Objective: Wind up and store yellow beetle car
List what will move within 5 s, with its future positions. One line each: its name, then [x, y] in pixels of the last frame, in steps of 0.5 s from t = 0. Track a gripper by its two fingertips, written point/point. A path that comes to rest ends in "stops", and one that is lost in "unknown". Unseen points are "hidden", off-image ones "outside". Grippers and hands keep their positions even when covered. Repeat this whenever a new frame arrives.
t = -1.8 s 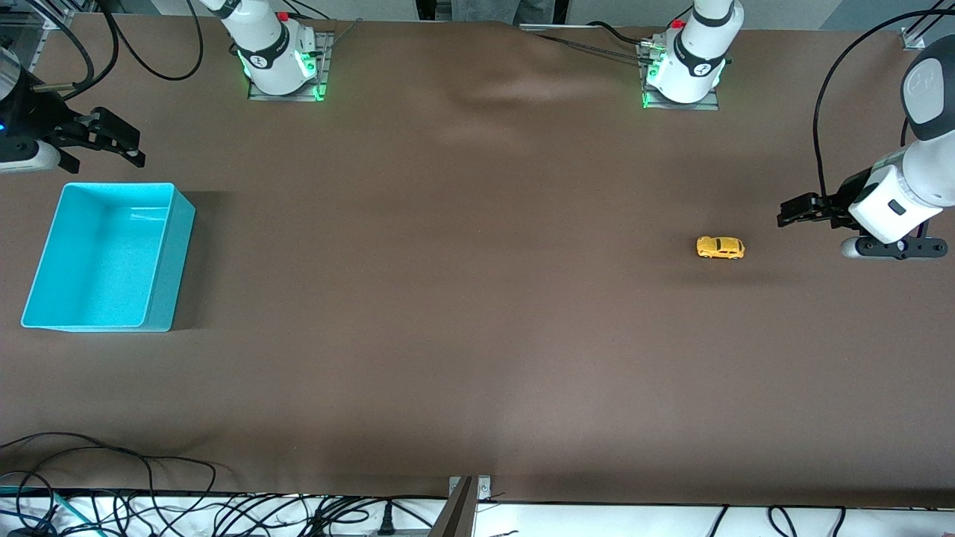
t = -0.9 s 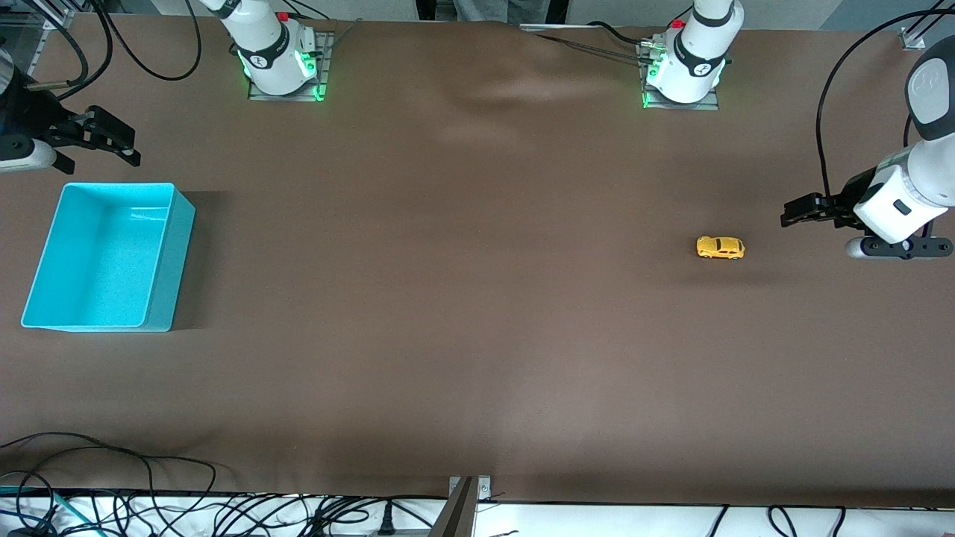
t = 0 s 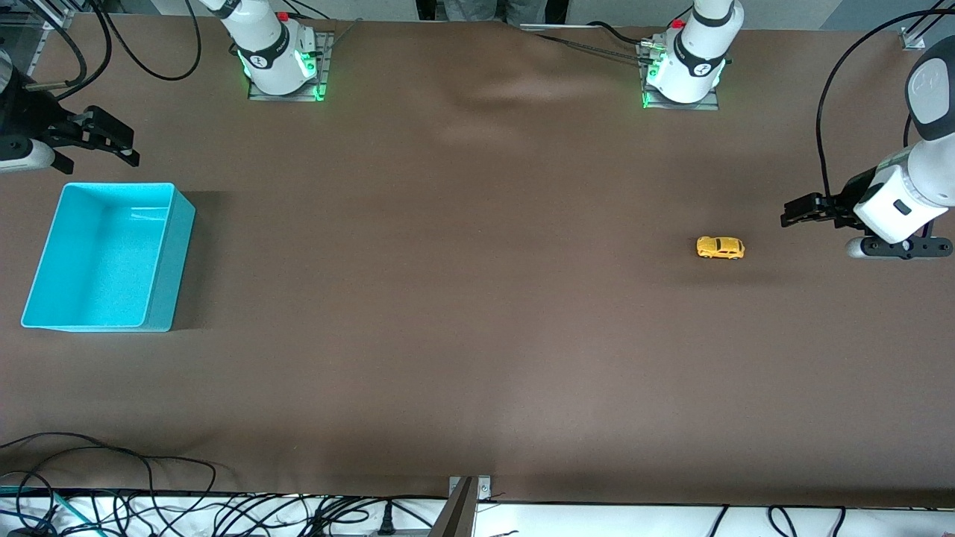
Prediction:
robot's left gripper: [784, 221]/[833, 222] [785, 221]/[835, 222] [788, 221]/[837, 222] [791, 220]/[840, 219] [791, 230]/[829, 204] [781, 264]/[789, 219] [761, 275]/[757, 234] [740, 273]/[731, 236] [728, 276]/[721, 241] [722, 274]/[715, 240] [720, 272]/[714, 237]

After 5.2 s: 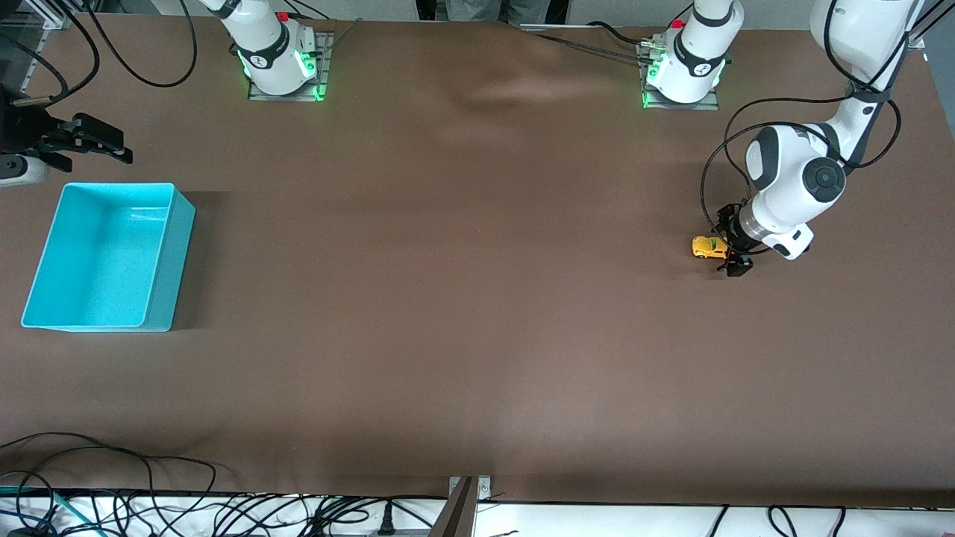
yellow beetle toy car: [716, 248] [716, 248] [713, 249] [702, 252] [689, 256] [697, 258] [719, 258] [739, 258] [746, 259] stops
robot's left gripper: [719, 270]/[713, 235] [714, 262]/[710, 230] [716, 258]/[713, 241] [687, 259]/[684, 242] [682, 266]/[678, 249] [693, 267]/[690, 250] [717, 267]/[713, 251] [737, 268]/[734, 251] [745, 268]/[741, 251] stops
robot's right gripper: [72, 166]/[127, 157] [77, 164]/[132, 154] [82, 156]/[135, 145] [81, 155]/[134, 145] [77, 149]/[129, 138] stops

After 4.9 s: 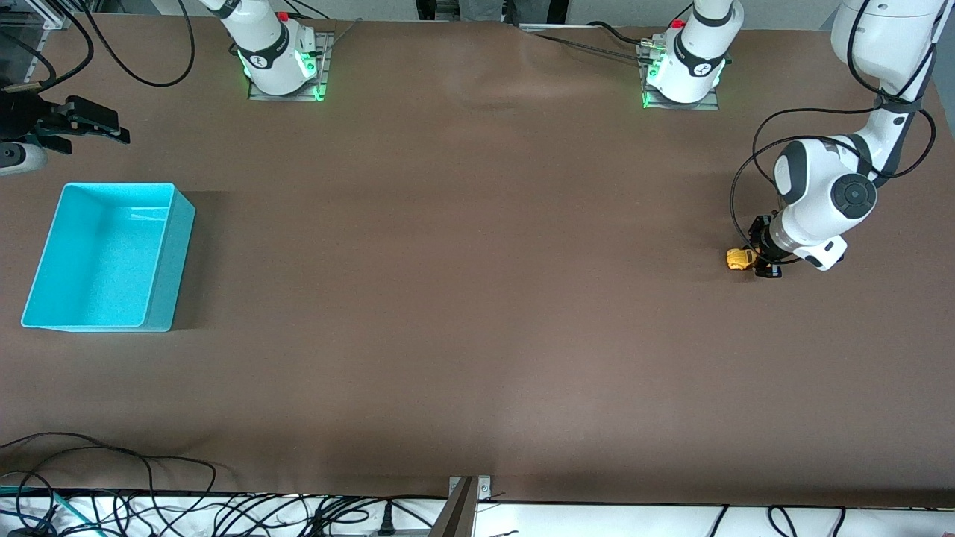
yellow beetle toy car: [751, 260] [750, 260] [739, 260] [652, 258] [485, 257] [314, 259] [241, 261] [212, 263] stops
robot's left gripper: [748, 269]/[746, 252] [749, 269]/[746, 252] [748, 275]/[745, 249] [750, 282]/[745, 251] [767, 288]/[762, 254] [789, 287]/[789, 248] [815, 299]/[819, 254] [840, 300]/[856, 257] [848, 283]/[884, 250] [863, 260]/[915, 238] [832, 250]/[887, 235]
robot's right gripper: [73, 148]/[125, 137] [72, 148]/[125, 137] [68, 147]/[121, 137] [68, 147]/[121, 137] [68, 147]/[121, 137] [68, 147]/[121, 137] [70, 148]/[123, 137] [68, 148]/[122, 137] [79, 184]/[131, 169] [127, 212]/[173, 198] [145, 220]/[188, 205]

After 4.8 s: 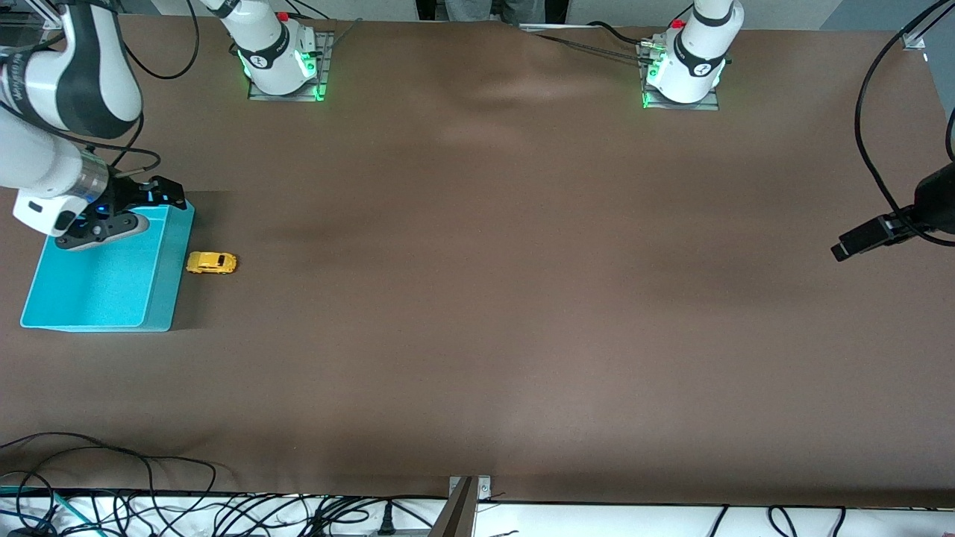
yellow beetle toy car: [212, 263] [212, 263] [212, 263] [212, 263] [212, 263] [212, 263] [212, 263] [203, 247] [194, 231] [167, 221] [131, 215]
robot's left gripper: [838, 254]/[892, 237] [833, 249]/[888, 234] [823, 249]/[877, 235] [812, 239]/[868, 228] [812, 234]/[868, 225] [823, 240]/[877, 229] [819, 241]/[873, 231] [826, 244]/[883, 235] stops
robot's right gripper: [137, 219]/[181, 205] [150, 228]/[187, 202] [158, 248]/[178, 211] [184, 262]/[198, 225] [197, 272]/[207, 235] [206, 280]/[214, 244] [211, 278]/[216, 250] [224, 271]/[225, 253] [205, 243]/[206, 224] [160, 224]/[156, 205] [126, 212]/[117, 197]

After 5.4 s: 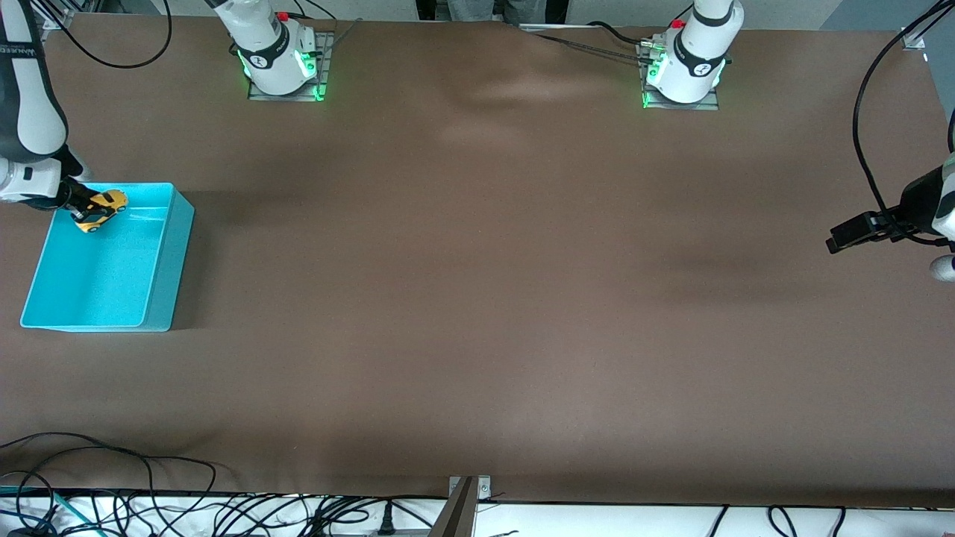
yellow beetle toy car: [100, 210] [110, 221] [117, 228] stops
robot's right gripper: [112, 213]/[100, 199] [121, 223]/[110, 210] [126, 231]/[116, 218] [126, 230]/[116, 217] [122, 235]/[102, 209] [113, 238]/[91, 209] [103, 232]/[84, 195] [109, 217]/[101, 171] [126, 214]/[143, 166] [118, 208]/[165, 174] [101, 198]/[160, 182]

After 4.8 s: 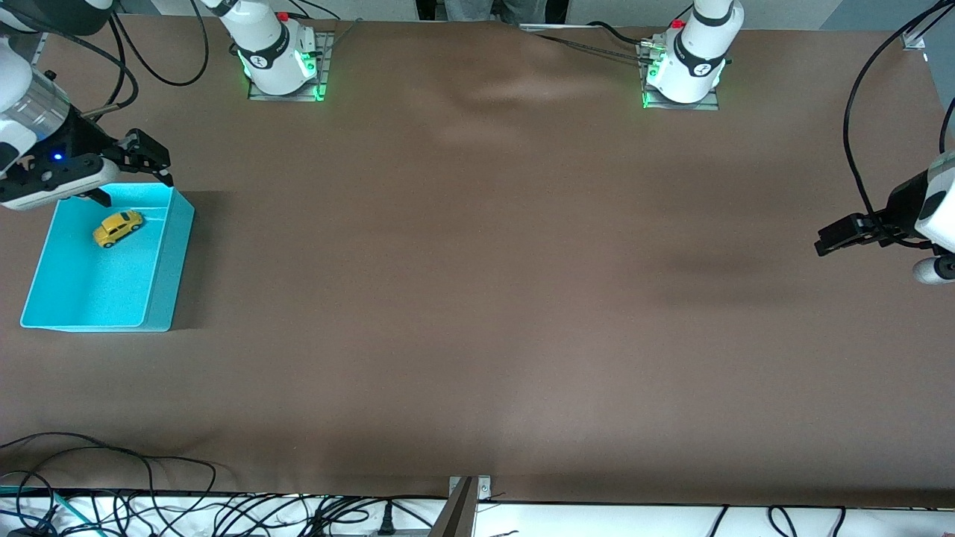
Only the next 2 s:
robot's right gripper: [110, 201]/[166, 182] [83, 196]/[144, 184] [93, 179]/[152, 173] [86, 175]/[147, 170] [79, 175]/[139, 172]

